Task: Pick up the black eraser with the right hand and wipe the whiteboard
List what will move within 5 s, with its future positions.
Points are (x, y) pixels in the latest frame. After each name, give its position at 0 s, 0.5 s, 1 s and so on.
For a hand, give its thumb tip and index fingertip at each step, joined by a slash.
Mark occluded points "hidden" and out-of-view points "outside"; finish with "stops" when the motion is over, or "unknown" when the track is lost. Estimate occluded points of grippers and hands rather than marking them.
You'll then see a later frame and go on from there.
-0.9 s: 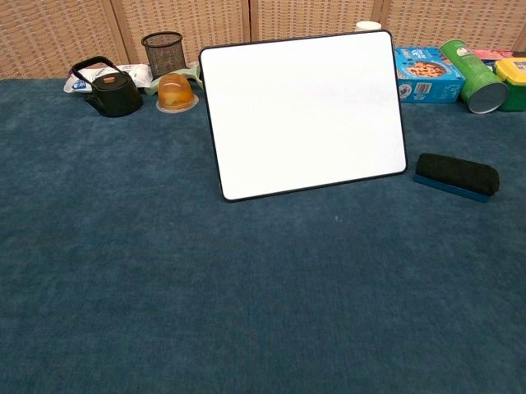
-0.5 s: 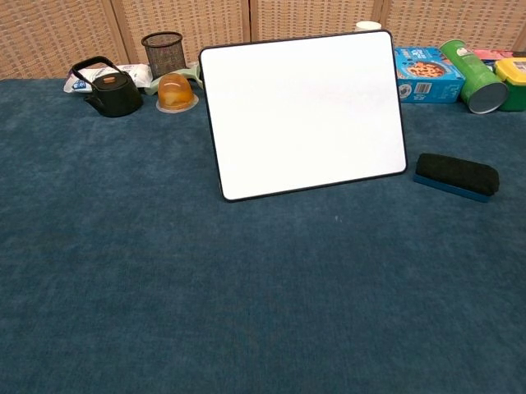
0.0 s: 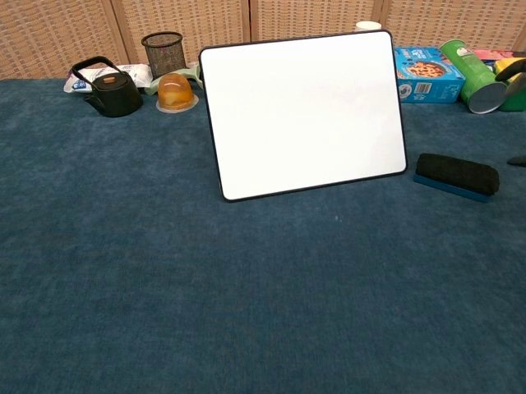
black eraser with blue base: (456, 177) (456, 177) (456, 177) (457, 175) (450, 150) (404, 98) (353, 74) (347, 85) (340, 97) (336, 103) (336, 103)
silver five-fingered robot hand: (509, 162)/(497, 79) (468, 183)/(457, 114) (442, 194)/(433, 139) (439, 188)/(436, 145) (429, 160)/(432, 121) (384, 109)/(392, 65) (332, 85)/(343, 40) (329, 96)/(339, 54) (324, 107)/(334, 53) (326, 111)/(335, 47) (347, 95)/(356, 25)

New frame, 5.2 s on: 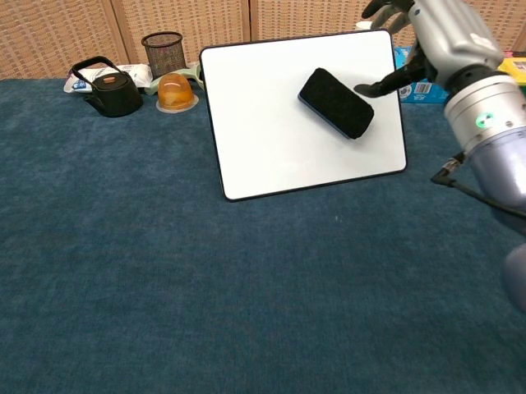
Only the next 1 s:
silver five-fingered robot hand: (356, 89)/(364, 16) (464, 130)/(445, 57) outside

